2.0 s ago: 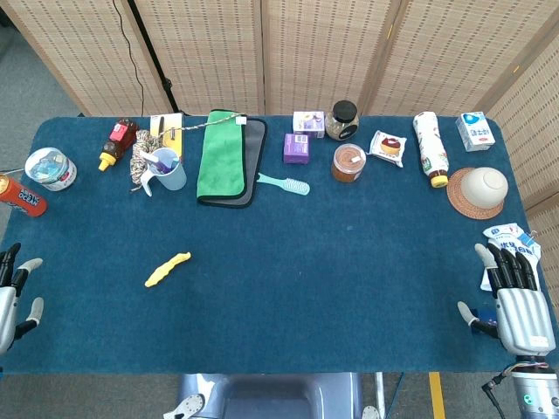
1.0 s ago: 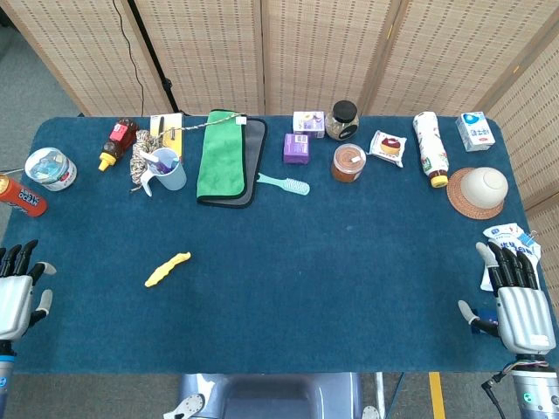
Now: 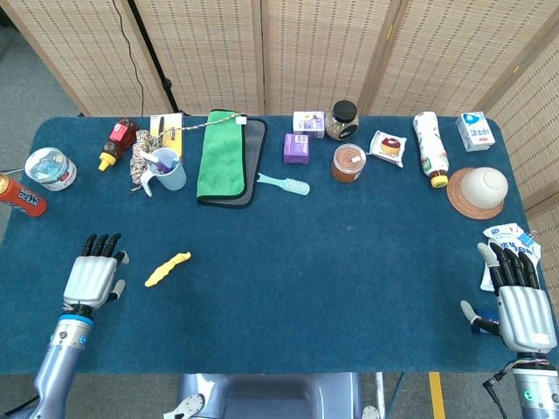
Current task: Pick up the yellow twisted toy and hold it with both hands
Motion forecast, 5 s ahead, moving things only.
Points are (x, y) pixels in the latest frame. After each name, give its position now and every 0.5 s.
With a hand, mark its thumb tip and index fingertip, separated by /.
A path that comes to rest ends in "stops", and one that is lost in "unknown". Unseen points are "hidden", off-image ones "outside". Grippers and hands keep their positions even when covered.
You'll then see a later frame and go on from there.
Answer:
left robot hand: (122, 282)/(127, 261) (143, 285)/(145, 250) (154, 288)/(155, 247) (152, 284)/(151, 244) (147, 274)/(144, 237) (151, 274)/(150, 245) (162, 278)/(162, 249) (169, 279)/(168, 251) (169, 282)/(170, 258) (166, 278)/(170, 260) (164, 273)/(170, 260)
right robot hand: (463, 302)/(480, 244) (468, 306)/(486, 247) (475, 308)/(495, 249) (478, 310)/(499, 251) (476, 311)/(497, 252) (477, 312)/(498, 252) (480, 312)/(500, 253) (481, 314)/(502, 256) stops

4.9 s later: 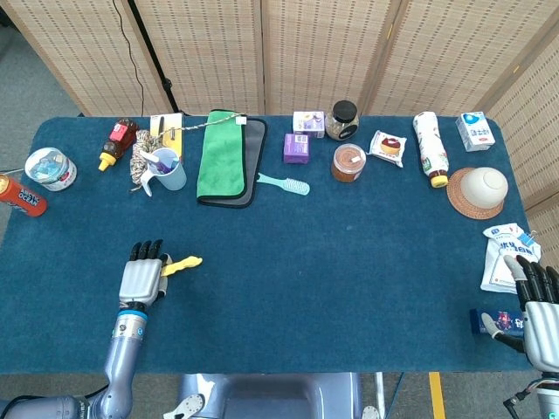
yellow twisted toy: (177, 266) (174, 258) (180, 254) (203, 257) (225, 259) (245, 259) (267, 261) (274, 264) (274, 266) (272, 268) (269, 269)
left robot hand: (165, 275)/(170, 262) (161, 265)/(167, 254) (163, 260)/(172, 249) (190, 256)/(201, 244) (214, 252)/(227, 240) (238, 250)/(253, 238) (262, 251)/(277, 241) (270, 253)/(285, 244) (271, 256)/(286, 246) stops
right robot hand: (484, 314)/(506, 257) (481, 314)/(502, 256) (463, 307)/(474, 254) (412, 302)/(414, 263) (366, 298)/(363, 268) (330, 294)/(325, 269) (305, 293)/(300, 271) (286, 291)/(285, 271) (280, 289)/(281, 271) (277, 287)/(279, 273) (275, 288)/(277, 275)

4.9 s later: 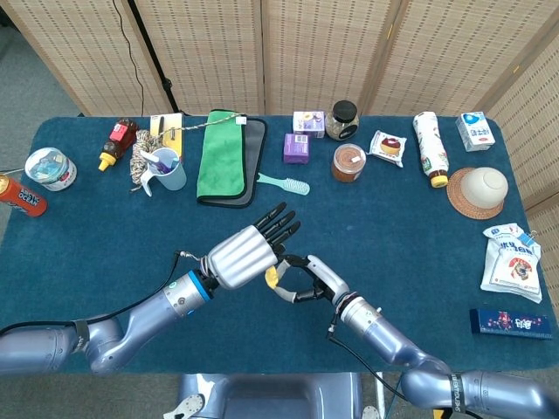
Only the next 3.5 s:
left robot hand: (267, 258)/(283, 249) (270, 261)/(286, 252) (272, 262)/(287, 253) (271, 262)/(286, 253) (269, 261)/(284, 253) (267, 260)/(282, 252) (265, 256)/(279, 247) (263, 249)/(277, 238)
right robot hand: (275, 288)/(277, 275) (273, 288)/(277, 276) (273, 289)/(277, 276) (273, 288)/(277, 276) (274, 287)/(277, 276) (275, 286)/(277, 276) (278, 285)/(278, 277) (287, 280)/(282, 286)

